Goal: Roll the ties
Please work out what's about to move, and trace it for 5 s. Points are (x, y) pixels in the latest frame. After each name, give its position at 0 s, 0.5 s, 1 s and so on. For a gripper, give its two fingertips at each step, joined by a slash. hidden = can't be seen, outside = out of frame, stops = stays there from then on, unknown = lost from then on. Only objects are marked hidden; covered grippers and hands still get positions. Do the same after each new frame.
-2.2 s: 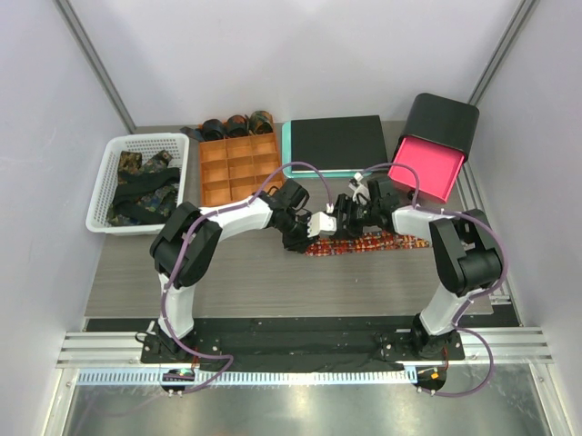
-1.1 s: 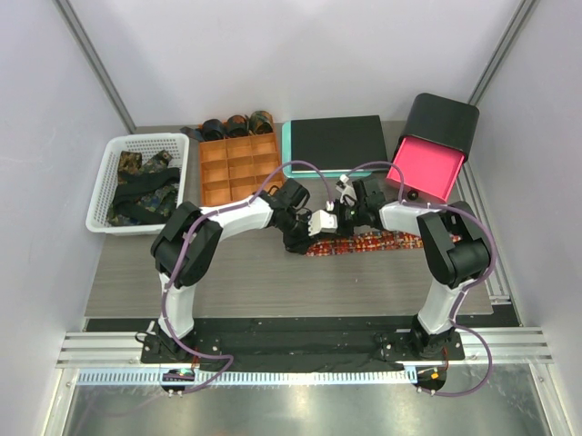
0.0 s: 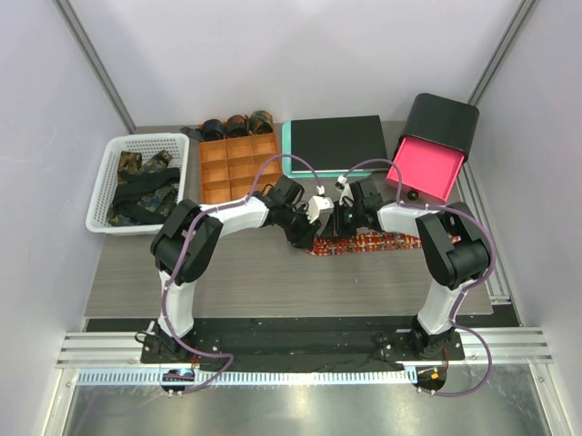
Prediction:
robot's left gripper: (310, 241)/(313, 248) (308, 244)/(309, 250) (307, 244)/(308, 250) (306, 244)/(307, 250) (305, 243)/(306, 253) (288, 235)/(295, 253) (305, 242)/(309, 261) (311, 246)/(313, 255) stops
robot's right gripper: (323, 238)/(323, 238) (323, 238)/(328, 239) (318, 237)/(326, 243) (312, 242)/(318, 246) (313, 245)/(313, 245) (322, 248)/(322, 248) (323, 248)/(323, 249) (323, 250)/(323, 250) (323, 250)/(323, 250) (321, 250)/(321, 250) (318, 246)/(321, 249)

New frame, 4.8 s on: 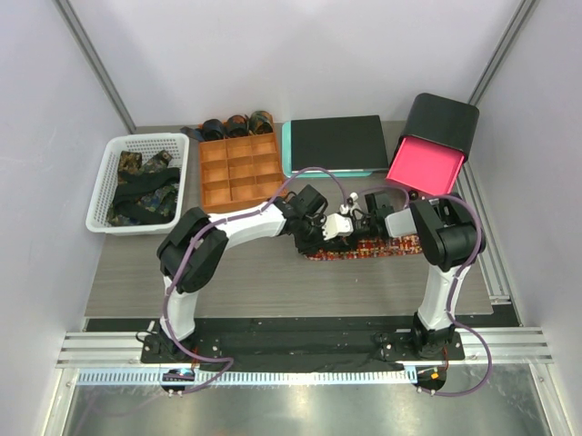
robot's left gripper: (315, 247)/(316, 255) (315, 248)/(315, 256) (315, 248)/(316, 255) (303, 244)/(308, 265) (316, 243)/(319, 256) (315, 244)/(316, 250) (315, 245)/(315, 252) (314, 245)/(314, 252) (313, 245)/(313, 252) (302, 240)/(305, 260) (311, 235)/(315, 255)
robot's right gripper: (319, 248)/(320, 249) (321, 241)/(325, 245) (328, 249)/(328, 249) (330, 249)/(330, 249) (328, 249)/(328, 249) (321, 247)/(322, 248) (327, 235)/(332, 241) (316, 243)/(322, 248) (316, 244)/(316, 244) (323, 247)/(323, 247) (327, 251)/(327, 251)

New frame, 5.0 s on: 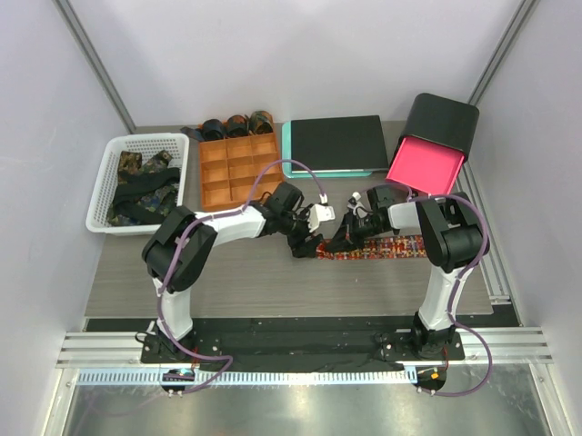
robot's left gripper: (313, 236)/(316, 255) (325, 242)/(326, 253) (328, 245)/(330, 254) (328, 248)/(329, 257) (329, 250)/(329, 259) (329, 250)/(329, 259) (329, 248)/(329, 257) (328, 247)/(330, 261) (315, 248)/(318, 268) (315, 247)/(318, 261) (327, 243)/(330, 255)
robot's right gripper: (327, 251)/(327, 251) (326, 251)/(326, 251) (325, 250)/(325, 250) (327, 249)/(327, 250) (333, 247)/(336, 249) (334, 239)/(340, 244) (338, 246)/(338, 246) (336, 250)/(336, 250) (333, 251)/(333, 251) (331, 251)/(331, 251) (325, 252)/(325, 252)

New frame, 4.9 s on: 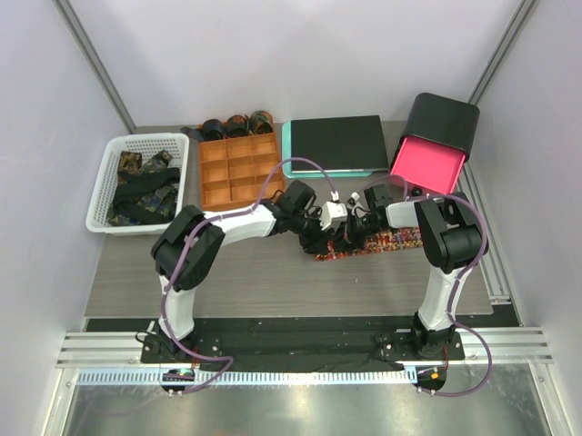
red multicolored patterned tie: (382, 242) (381, 243) (380, 245) (379, 247) (380, 246) (370, 234) (369, 233) (371, 233) (373, 232) (373, 235) (371, 243)
robot's left gripper: (326, 242)/(329, 253) (329, 246)/(330, 254) (328, 246)/(328, 255) (328, 247)/(328, 255) (326, 244)/(326, 255) (313, 242)/(315, 261) (315, 240)/(318, 261) (322, 244)/(324, 262) (322, 248)/(322, 256) (320, 248)/(320, 256) (314, 247)/(315, 254)
robot's right gripper: (326, 252)/(326, 252) (324, 251)/(324, 251) (333, 244)/(337, 247) (328, 238)/(334, 243) (329, 245)/(329, 245) (335, 249)/(335, 249) (334, 250)/(334, 250) (331, 250)/(332, 250) (333, 242)/(336, 245) (340, 236)/(343, 238) (340, 244)/(343, 245)

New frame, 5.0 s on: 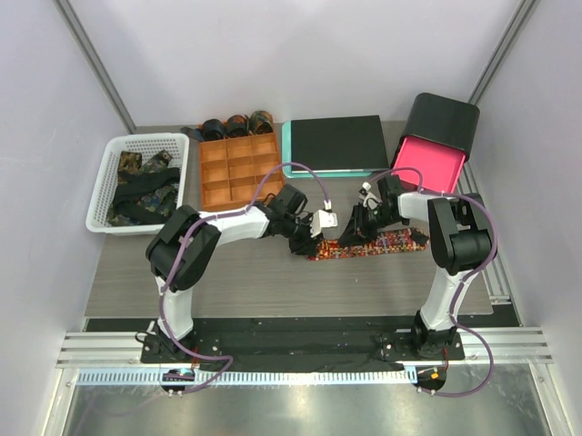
robot's left gripper: (314, 247)/(315, 254) (314, 247)/(315, 254) (314, 247)/(315, 254) (314, 245)/(314, 256) (306, 238)/(310, 258) (310, 238)/(315, 256) (319, 246)/(320, 254) (316, 246)/(316, 254) (315, 246)/(316, 254) (313, 240)/(313, 257) (309, 237)/(313, 257)
robot's right gripper: (340, 244)/(343, 245) (333, 237)/(336, 240) (323, 243)/(328, 246) (323, 247)/(323, 247) (325, 249)/(325, 249) (326, 249)/(326, 249) (326, 250)/(326, 250) (329, 241)/(337, 247) (321, 244)/(324, 247) (324, 242)/(324, 242) (332, 244)/(332, 244)

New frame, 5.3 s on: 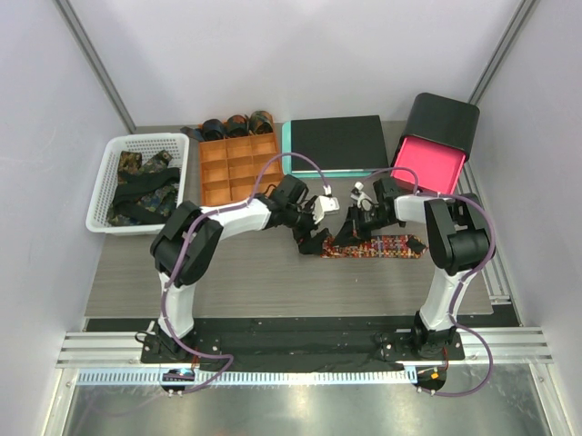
robot's left gripper: (318, 231)/(324, 253) (329, 242)/(330, 256) (328, 242)/(329, 252) (323, 240)/(325, 250) (319, 240)/(321, 249) (318, 239)/(320, 249) (314, 236)/(317, 255) (315, 232)/(320, 253) (320, 225)/(320, 252) (333, 225)/(329, 254) (329, 238)/(327, 251)
robot's right gripper: (335, 245)/(335, 245) (337, 247)/(337, 247) (346, 238)/(352, 242) (349, 243)/(353, 245) (343, 237)/(349, 241) (327, 240)/(333, 244) (332, 241)/(332, 241) (337, 246)/(337, 246) stops

